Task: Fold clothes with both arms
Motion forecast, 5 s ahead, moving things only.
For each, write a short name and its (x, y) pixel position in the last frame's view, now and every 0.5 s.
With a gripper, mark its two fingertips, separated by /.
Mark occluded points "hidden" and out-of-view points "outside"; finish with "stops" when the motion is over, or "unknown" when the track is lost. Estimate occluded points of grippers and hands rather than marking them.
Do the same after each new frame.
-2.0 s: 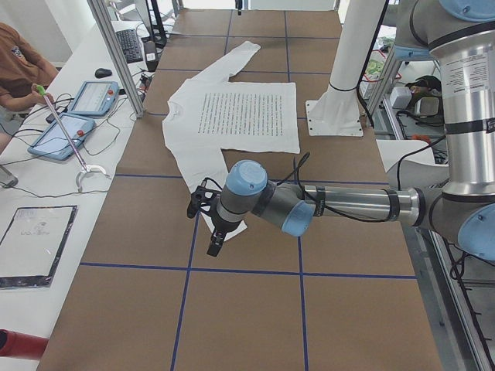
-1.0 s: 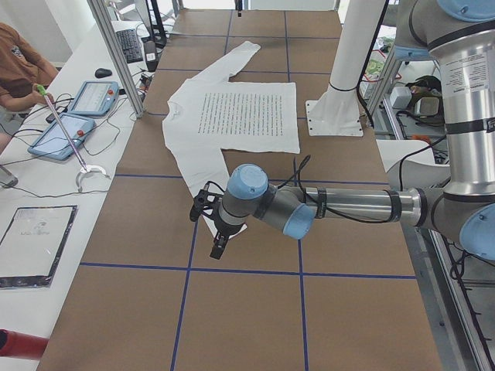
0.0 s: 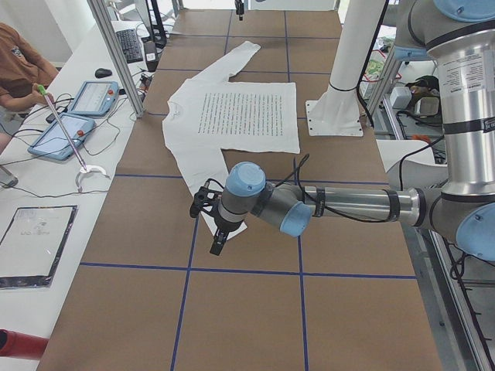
robot's right gripper: (241, 21)/(238, 16) (242, 27)/(240, 22) (243, 38)/(243, 33) (246, 44)/(250, 40) (250, 44)/(256, 40) (248, 46)/(253, 43) (248, 46)/(253, 43) (251, 45)/(256, 42) (253, 46)/(258, 43) (255, 47)/(258, 45) (258, 46)/(258, 46)

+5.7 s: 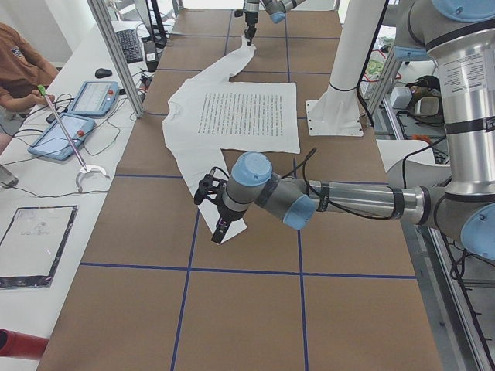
robot's right gripper: (249, 46)/(249, 46) (223, 52)/(223, 52) (207, 76)/(207, 76) (207, 105)/(207, 105) (214, 114)/(214, 114) (218, 118)/(218, 118) (220, 120)/(220, 120) (218, 121)/(219, 120) (214, 121)/(220, 118) (209, 98)/(218, 95) (215, 70)/(224, 67)

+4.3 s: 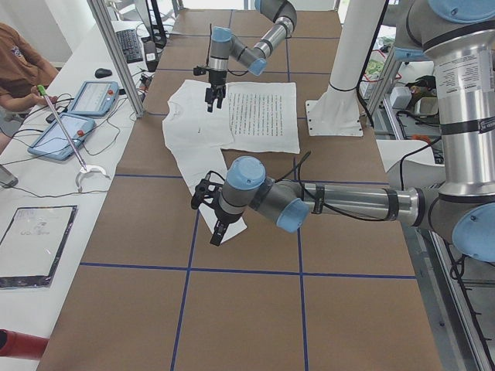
robot's left gripper: (214, 241)/(224, 217) (216, 240)/(220, 217) (214, 233)/(216, 215) (214, 236)/(215, 221) (219, 243)/(220, 229) (220, 246)/(221, 232) (221, 246)/(222, 232) (222, 245)/(222, 233) stops
robot's right gripper: (210, 112)/(218, 109) (212, 81)/(222, 78) (216, 63)/(226, 60) (217, 60)/(227, 57) stops

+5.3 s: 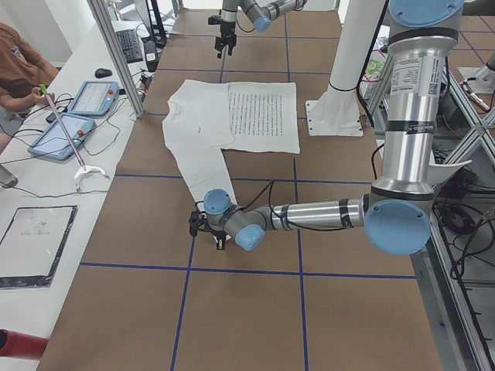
white long-sleeved shirt: (223, 131) (223, 131) (223, 129) (225, 126) (227, 122) (229, 118) stops
robot's left gripper: (222, 244)/(223, 236) (223, 242)/(223, 239) (221, 229)/(221, 228) (222, 166)/(222, 166) (230, 106)/(230, 106) (225, 75)/(225, 75) (233, 72)/(233, 72) (235, 75)/(235, 75) (232, 74)/(232, 74) (230, 72)/(230, 72) (227, 73)/(227, 71)
robot's right gripper: (220, 59)/(229, 56) (221, 58)/(230, 55) (222, 57)/(231, 55) (225, 52)/(234, 49) (229, 43)/(235, 39) (231, 39)/(236, 36) (232, 37)/(237, 32) stops

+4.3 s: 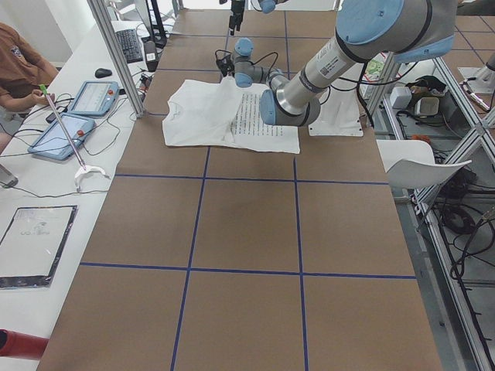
robot's left gripper: (231, 74)/(231, 74) (228, 72)/(228, 71) (229, 74)/(226, 67) (234, 71)/(229, 61) (245, 83)/(241, 74) (247, 90)/(244, 80) stops
robot's right gripper: (232, 36)/(238, 32) (232, 36)/(237, 32) (232, 36)/(237, 32) (234, 38)/(240, 34) (247, 56)/(255, 52) (267, 69)/(277, 66) (279, 75)/(289, 71) (286, 82)/(296, 77) (289, 85)/(297, 80) (291, 86)/(298, 82) (296, 85)/(296, 85)

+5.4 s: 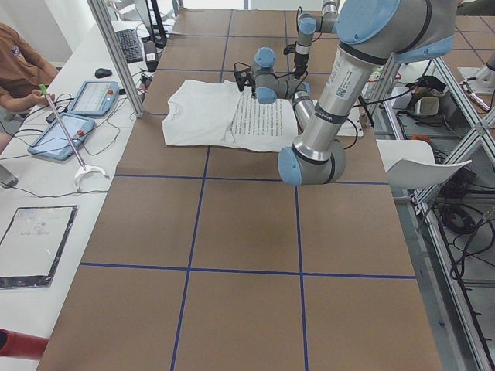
white long-sleeved shirt: (230, 115) (230, 115) (230, 115) (230, 115) (230, 115) (230, 115) (230, 115) (230, 115) (232, 115) (238, 115) (242, 115)
robot's left gripper: (252, 97)/(249, 87) (278, 127)/(274, 118) (292, 147)/(287, 140) (302, 152)/(296, 145) (306, 153)/(300, 146) (303, 153)/(297, 147) (299, 154)/(294, 148) (296, 152)/(295, 150) (297, 143)/(297, 143) (304, 136)/(304, 135) (317, 135)/(316, 135)

